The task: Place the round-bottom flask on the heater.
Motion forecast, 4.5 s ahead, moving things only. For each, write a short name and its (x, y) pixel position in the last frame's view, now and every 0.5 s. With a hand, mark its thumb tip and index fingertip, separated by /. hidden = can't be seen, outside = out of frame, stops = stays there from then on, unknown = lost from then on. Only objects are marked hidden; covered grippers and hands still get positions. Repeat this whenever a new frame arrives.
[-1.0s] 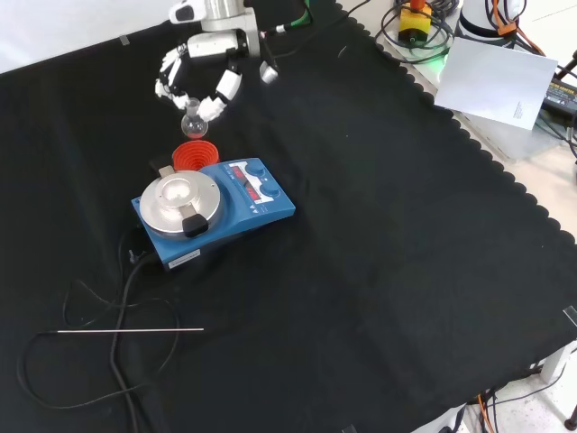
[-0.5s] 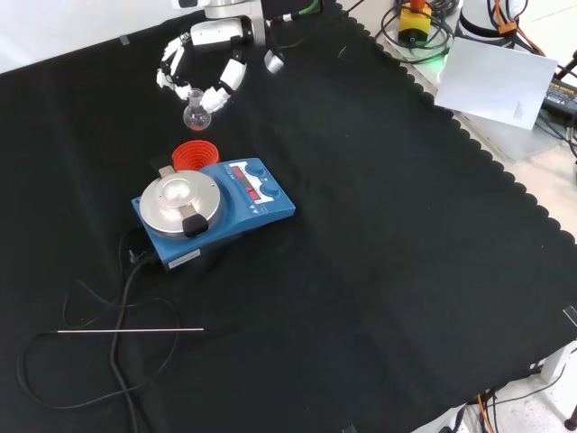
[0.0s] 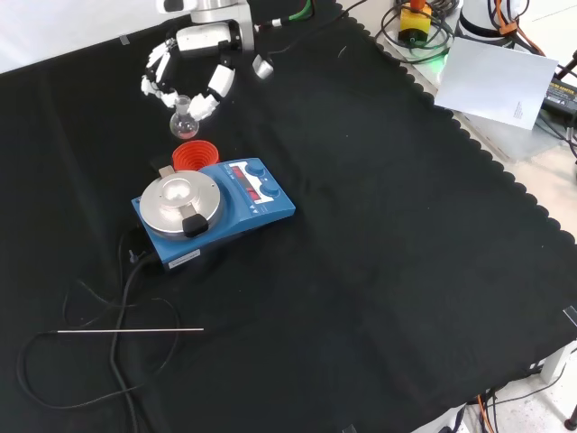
clear round-bottom flask: (184, 121) (176, 142) (182, 163) (181, 170) (177, 176) (176, 184) stops
white robot hand: (190, 114)/(177, 103) (182, 134)/(168, 124) (188, 156)/(174, 145) (187, 163)/(172, 153) (184, 168)/(169, 160) (184, 176)/(168, 168) (184, 178)/(168, 170) (182, 176)/(163, 169) (183, 170)/(154, 163) (188, 162)/(145, 150)

